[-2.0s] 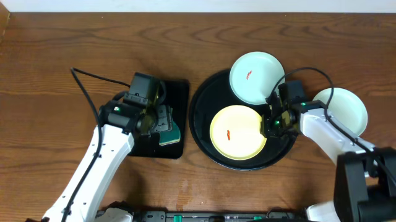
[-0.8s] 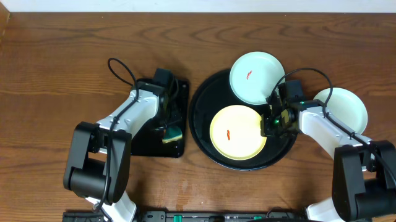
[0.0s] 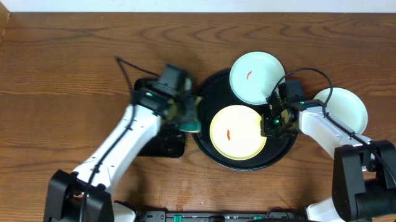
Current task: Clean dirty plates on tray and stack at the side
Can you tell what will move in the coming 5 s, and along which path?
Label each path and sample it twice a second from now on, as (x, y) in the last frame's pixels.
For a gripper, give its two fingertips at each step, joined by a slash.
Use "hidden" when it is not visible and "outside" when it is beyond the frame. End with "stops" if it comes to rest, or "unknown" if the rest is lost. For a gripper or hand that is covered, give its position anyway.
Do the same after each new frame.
green and yellow sponge: (191, 115) (224, 125) (236, 131) (225, 130) (236, 129) (232, 131) (228, 130) (236, 127) (249, 134) (232, 130) (219, 126)
robot's left gripper: (190, 114)/(192, 114) (239, 126)/(240, 126) (230, 134)/(232, 134) (214, 129)/(216, 129) (239, 129)/(241, 129) (231, 134)/(233, 135) (212, 128)/(214, 128) (236, 128)/(238, 128) (248, 136)/(250, 136) (226, 133)/(228, 133) (212, 128)/(213, 128)

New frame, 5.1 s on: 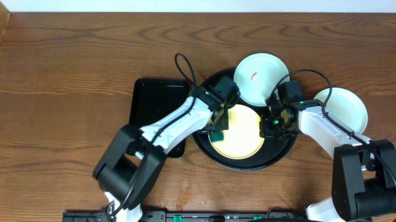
green and yellow sponge: (217, 125) (221, 121) (221, 121) (221, 122) (222, 125) (188, 115) (167, 123) (152, 137) stops
yellow plate: (236, 132) (236, 132) (236, 132) (236, 132) (236, 132) (236, 132) (238, 124) (239, 114) (209, 87) (160, 93) (150, 91)
robot's left gripper: (211, 126)/(214, 126) (198, 115)/(201, 114) (156, 109)/(168, 107) (204, 117)/(222, 121) (218, 128)/(219, 128) (191, 119)/(193, 119) (151, 135)/(155, 133) (148, 130)/(167, 122) (137, 123)/(161, 117) stops
robot's right gripper: (262, 134)/(262, 134) (262, 133)/(262, 133) (261, 133)/(261, 133) (261, 133)/(261, 133) (261, 133)/(261, 133) (261, 133)/(261, 133) (261, 130)/(261, 130) (267, 113)/(267, 113) (241, 83)/(241, 83) (184, 86)/(184, 86) (176, 76)/(176, 76)

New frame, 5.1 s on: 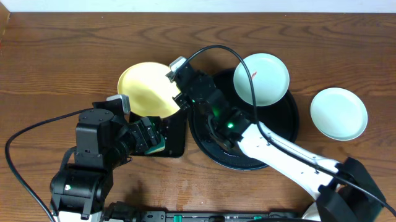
yellow plate: (150, 90) (152, 89) (154, 87) (155, 86) (157, 85) (159, 84) (160, 83) (162, 82) (188, 97) (275, 89) (333, 100)
robot's right gripper: (177, 74)/(177, 74) (177, 72)/(177, 72) (181, 68)/(181, 68) (178, 71)/(178, 71) (180, 70)/(180, 70) (182, 69)/(182, 69) (182, 69)/(182, 69) (185, 67)/(185, 67) (206, 94)/(206, 94) (311, 87)/(311, 87) (367, 118)/(367, 118)

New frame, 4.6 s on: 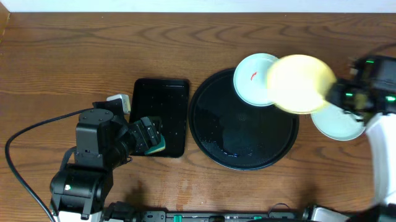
yellow plate: (301, 84) (341, 104) (340, 112) stops
pale green plate: (262, 80) (262, 80) (262, 80) (262, 80) (257, 81) (254, 94) (238, 120) stops
robot's left gripper: (135, 125)/(159, 119) (135, 125)/(159, 119) (135, 125)/(159, 119) (134, 125)/(159, 119) (135, 125)/(159, 119) (135, 125)/(159, 119) (135, 125)/(159, 119) (133, 127)/(160, 119) (131, 138)/(151, 130) (139, 135)/(151, 128) (150, 134)/(152, 133)
robot's right gripper: (332, 92)/(332, 92) (367, 120)/(367, 120) (333, 81)/(343, 87) (278, 81)/(291, 81) (280, 85)/(282, 85) (280, 95)/(280, 95) (261, 117)/(268, 117) (261, 122)/(267, 122) (262, 120)/(262, 120) stops

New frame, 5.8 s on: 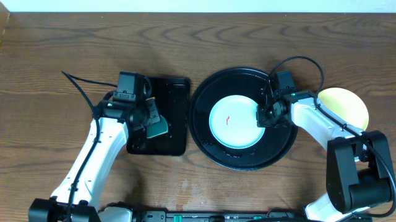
green and yellow sponge: (153, 120) (191, 118) (229, 117) (232, 117) (225, 118) (227, 117) (221, 119) (216, 121) (203, 120) (179, 113) (166, 116)
pale green plate: (237, 122) (237, 122) (237, 122) (236, 122) (235, 121) (234, 121) (231, 122) (229, 123) (228, 124) (232, 124) (223, 116)
robot's left gripper: (150, 116)/(151, 115) (197, 108)/(199, 108) (231, 117)/(233, 117) (231, 116)/(232, 116) (216, 117)/(217, 117) (235, 115)/(237, 115) (235, 119)/(237, 119) (211, 122)/(213, 122) (206, 120)/(208, 120) (171, 106)/(173, 105) (142, 122)/(147, 120)
robot's right gripper: (262, 121)/(262, 121) (262, 121)/(262, 121) (262, 121)/(262, 121) (262, 121)/(262, 121) (258, 121)/(258, 121) (261, 121)/(261, 121) (261, 121)/(261, 121) (255, 122)/(255, 122) (254, 123)/(254, 123) (259, 122)/(259, 122) (266, 113)/(266, 113)

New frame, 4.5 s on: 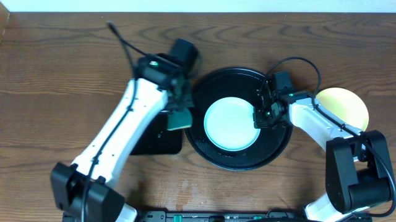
green and yellow sponge: (179, 113) (166, 116) (153, 120) (145, 122) stops
pale green plate: (232, 124) (223, 116) (215, 108) (191, 96) (153, 95) (148, 93) (150, 91) (153, 90) (156, 86) (159, 82) (161, 78)
robot's left gripper: (171, 106)/(173, 105) (142, 122)/(147, 120) (132, 124)/(155, 115) (123, 132)/(149, 121) stops
robot's right gripper: (259, 122)/(259, 122) (266, 113)/(266, 113) (256, 104)/(256, 104) (218, 87)/(218, 87) (174, 82)/(174, 82) (168, 80)/(168, 80) (173, 77)/(173, 77) (176, 77)/(176, 77) (180, 72)/(180, 72) (184, 67)/(184, 67) (185, 67)/(185, 67)

